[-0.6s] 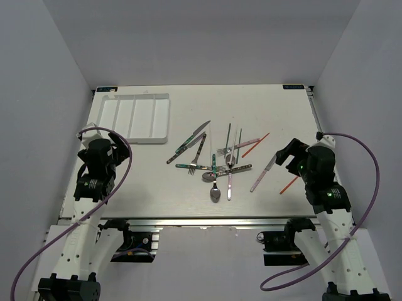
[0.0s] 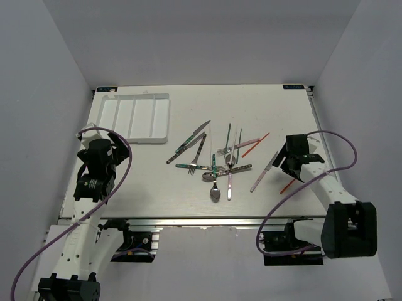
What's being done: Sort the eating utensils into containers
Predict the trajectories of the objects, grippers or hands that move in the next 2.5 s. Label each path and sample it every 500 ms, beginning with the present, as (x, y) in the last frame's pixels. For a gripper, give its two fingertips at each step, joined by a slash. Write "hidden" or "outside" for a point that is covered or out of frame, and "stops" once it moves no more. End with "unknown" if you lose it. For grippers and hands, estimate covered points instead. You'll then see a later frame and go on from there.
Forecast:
orange chopstick: (293, 181) (293, 181) (292, 177) (253, 161) (222, 154) (199, 154)
robot's left gripper: (102, 157)/(122, 146) (105, 157)/(124, 145) (105, 157)/(125, 145) (120, 151)/(139, 142) (182, 150)/(192, 148) (191, 149)/(199, 148)
robot's right gripper: (280, 166)/(298, 176) (284, 171)/(298, 181) (288, 179)/(288, 179) (270, 162)/(270, 162) (214, 157)/(214, 157) (200, 161)/(200, 161)

